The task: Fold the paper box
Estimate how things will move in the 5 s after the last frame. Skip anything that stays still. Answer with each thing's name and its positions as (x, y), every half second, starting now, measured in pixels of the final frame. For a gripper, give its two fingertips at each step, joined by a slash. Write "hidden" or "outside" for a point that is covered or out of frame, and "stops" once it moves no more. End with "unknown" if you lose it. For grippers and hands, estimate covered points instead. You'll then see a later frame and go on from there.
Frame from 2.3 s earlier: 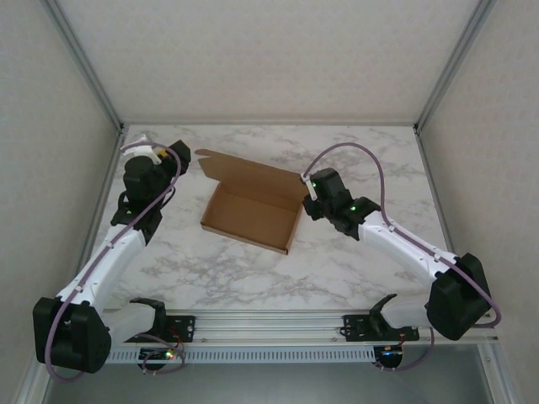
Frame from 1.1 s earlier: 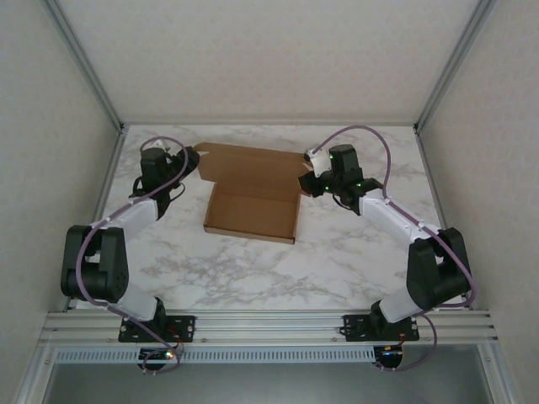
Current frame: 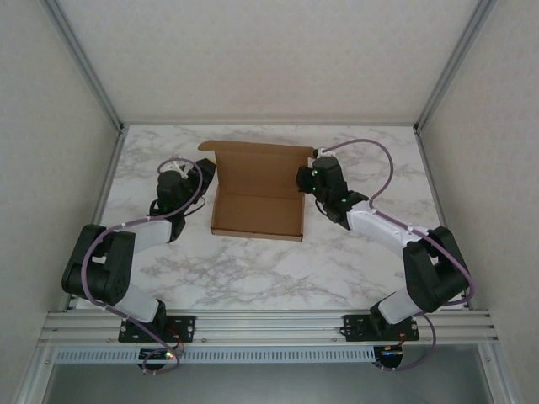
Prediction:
robot's left gripper: (211, 170)/(214, 162) (212, 168)/(217, 160) (189, 165)/(198, 159) (186, 161)/(198, 159) (196, 164)/(206, 164) (212, 166)/(212, 166) (218, 165)/(219, 165) (222, 166)/(222, 166) (223, 177)/(223, 177) (223, 192)/(223, 192) (222, 193)/(223, 193)
robot's right gripper: (301, 171)/(306, 172) (304, 170)/(309, 170) (301, 165)/(305, 164) (299, 164)/(305, 163) (297, 166)/(302, 164) (305, 162)/(306, 161) (309, 153)/(311, 153) (308, 155)/(309, 155) (310, 165)/(311, 165) (307, 184)/(313, 184) (309, 188)/(324, 189)

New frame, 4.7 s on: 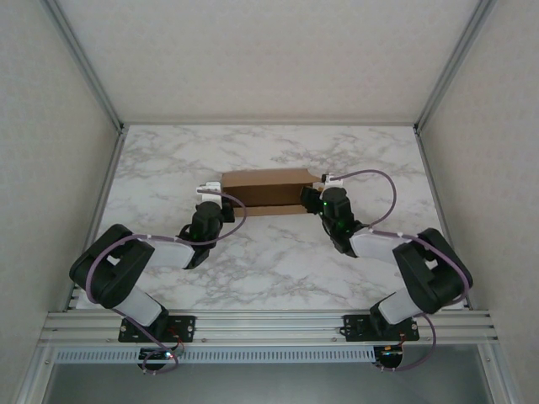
brown cardboard box: (268, 193) (268, 194) (268, 194) (268, 194) (267, 195) (267, 195) (267, 195) (267, 196) (268, 198) (268, 205) (268, 212)
robot's left gripper: (223, 193)/(223, 193) (223, 196)/(224, 196) (222, 199)/(225, 199) (211, 202)/(226, 201) (185, 210)/(200, 205) (198, 183)/(215, 177) (213, 191)/(228, 186) (220, 198)/(231, 194) (223, 196)/(229, 193) (223, 196)/(230, 193) (220, 202)/(227, 199)
robot's right gripper: (306, 187)/(318, 189) (316, 198)/(330, 197) (308, 167)/(315, 167) (298, 185)/(305, 186) (299, 194)/(306, 194) (298, 200)/(308, 200) (304, 188)/(318, 191) (305, 197)/(314, 199) (306, 196)/(310, 197) (306, 196)/(310, 197) (305, 202)/(309, 203)

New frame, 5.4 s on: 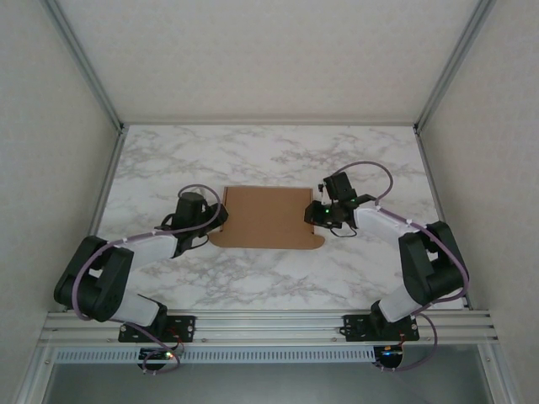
brown cardboard box: (268, 218) (269, 218) (269, 218) (263, 216) (262, 213) (261, 209) (264, 201) (269, 198) (271, 198) (271, 196) (272, 193)
robot's left gripper: (214, 215)/(223, 210) (212, 198)/(225, 192) (220, 207)/(228, 204) (218, 204)/(221, 202) (218, 202)/(219, 201) (217, 201)/(217, 200) (211, 202)/(215, 199) (229, 181)/(243, 187) (245, 199)/(257, 215) (252, 203)/(262, 219) (257, 203)/(263, 211)
robot's right gripper: (307, 218)/(313, 219) (305, 205)/(323, 211) (303, 203)/(318, 212) (299, 201)/(310, 212) (297, 202)/(308, 215) (290, 204)/(300, 217) (284, 199)/(289, 207) (291, 194)/(297, 203) stops

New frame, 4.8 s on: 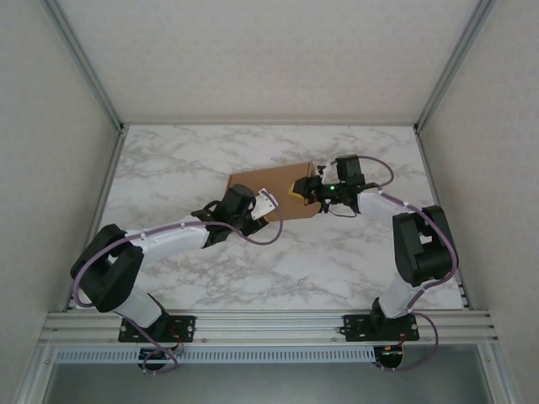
brown cardboard box: (271, 195) (274, 192) (275, 194) (278, 187) (278, 191) (276, 198) (278, 193) (280, 189) (282, 186) stops
robot's left gripper: (254, 202)/(263, 217) (258, 202)/(263, 209) (246, 197)/(256, 212) (252, 196)/(261, 209) (243, 185)/(258, 200) (232, 172)/(253, 176) (243, 186)/(267, 206) (264, 194)/(275, 220) (263, 187)/(271, 201) stops
robot's right gripper: (289, 193)/(296, 202) (291, 190)/(297, 200) (291, 192)/(298, 201) (294, 188)/(301, 197) (295, 190)/(301, 201) (298, 195)/(302, 207) (302, 194)/(303, 208) (304, 190)/(305, 204) stops

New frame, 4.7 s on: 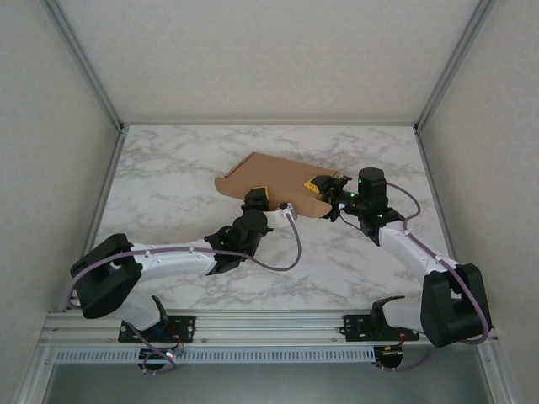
brown cardboard box: (284, 185) (286, 189) (288, 190) (287, 190) (291, 187) (289, 193) (287, 198) (286, 203) stops
robot's left gripper: (265, 188)/(270, 199) (265, 188)/(269, 199) (267, 190)/(271, 199) (255, 188)/(266, 211) (261, 181)/(269, 198) (263, 183)/(267, 193) (268, 180)/(270, 188) (267, 188)/(268, 195) (267, 178)/(274, 195) (216, 157)/(237, 167) (235, 138)/(252, 141)
robot's right gripper: (305, 186)/(306, 200) (304, 185)/(305, 202) (307, 185)/(308, 202) (308, 189)/(309, 205) (310, 187)/(311, 202) (311, 187)/(311, 202) (315, 185)/(316, 212) (332, 196)/(339, 220) (352, 184)/(365, 194) (343, 187)/(359, 182) (336, 189)/(353, 183)

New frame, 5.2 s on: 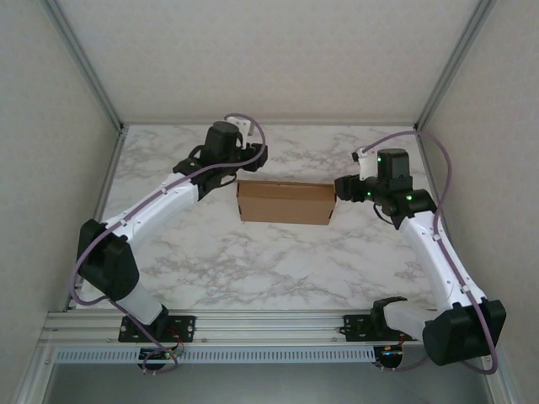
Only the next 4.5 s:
brown cardboard box: (286, 203) (286, 203) (286, 222) (284, 242) (284, 250) (285, 249) (285, 246) (283, 244) (282, 240) (282, 237)
robot's left gripper: (250, 147)/(264, 149) (274, 168)/(282, 168) (270, 189)/(277, 189) (257, 193)/(271, 193) (228, 232)/(244, 231) (234, 231)/(248, 226) (239, 228)/(244, 226) (238, 229)/(241, 227) (235, 228)/(242, 224) (236, 221)/(258, 223)
robot's right gripper: (338, 183)/(356, 179) (346, 173)/(348, 173) (345, 176)/(348, 177) (328, 204)/(342, 210) (316, 230)/(335, 240) (315, 230)/(330, 242) (322, 226)/(336, 242) (316, 222)/(325, 238) (305, 221)/(310, 230) (307, 216)/(312, 226)

